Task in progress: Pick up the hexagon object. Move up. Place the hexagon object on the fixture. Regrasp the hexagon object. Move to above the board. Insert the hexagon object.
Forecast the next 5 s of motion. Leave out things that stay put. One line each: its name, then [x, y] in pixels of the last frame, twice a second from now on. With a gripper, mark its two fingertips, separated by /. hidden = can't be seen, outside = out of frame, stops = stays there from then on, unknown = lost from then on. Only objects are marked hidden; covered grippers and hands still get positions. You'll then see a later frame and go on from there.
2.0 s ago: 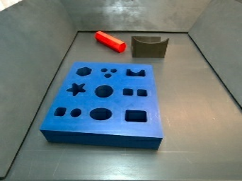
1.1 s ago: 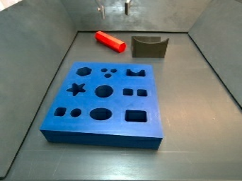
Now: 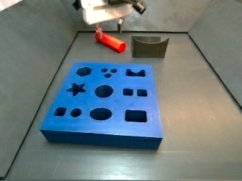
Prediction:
red hexagonal peg: [110, 42] [110, 42] [111, 41] [112, 40] [113, 37] [112, 26] [113, 14] [114, 2] [120, 1] [121, 2] [123, 2]
gripper: [119, 33]/[103, 38] [116, 40]/[100, 45] [111, 41]/[104, 43] [112, 40]/[105, 42] [113, 37]/[106, 39] [113, 28]/[105, 30] [113, 15]/[105, 17] outside/[103, 2] outside/[111, 0] [130, 0]/[118, 1] [132, 1]/[120, 2]

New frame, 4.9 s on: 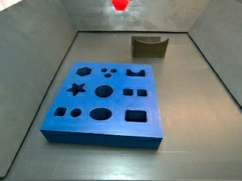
red hexagonal peg: [121, 2] [132, 1] [139, 2] [146, 5] [152, 7] [152, 24] [152, 34] [152, 36] stops
gripper: [130, 1]/[119, 1] [138, 2]/[127, 2] [146, 2]/[135, 2] [155, 2]/[143, 2] [155, 16]/[145, 15] [154, 33]/[144, 33] [155, 42]/[145, 42] [162, 38]/[141, 37] [166, 21]/[142, 21] [172, 6]/[146, 4] outside

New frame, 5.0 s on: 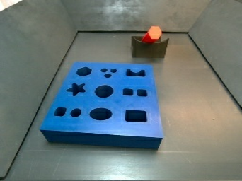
red hexagonal peg: [151, 37] [151, 37] [151, 37] [151, 37] [151, 37] [151, 37] [151, 37] [151, 37] [155, 32] [161, 24] [158, 17]
gripper: outside outside outside outside outside outside outside [167, 21]/[142, 21] [165, 36]/[141, 37] [167, 25]/[157, 25] [180, 2]/[169, 2]

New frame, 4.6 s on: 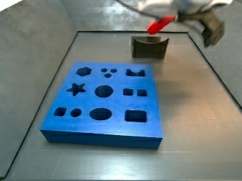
red hexagonal peg: [162, 23] [158, 16] [153, 9] [145, 4] [118, 6] [111, 7] [105, 7] [101, 13] [93, 24] [84, 40] [83, 43]
gripper: [169, 22]/[158, 22] outside outside outside outside outside outside outside [101, 11]/[85, 7] [92, 29]/[78, 25] [90, 33]/[77, 29]

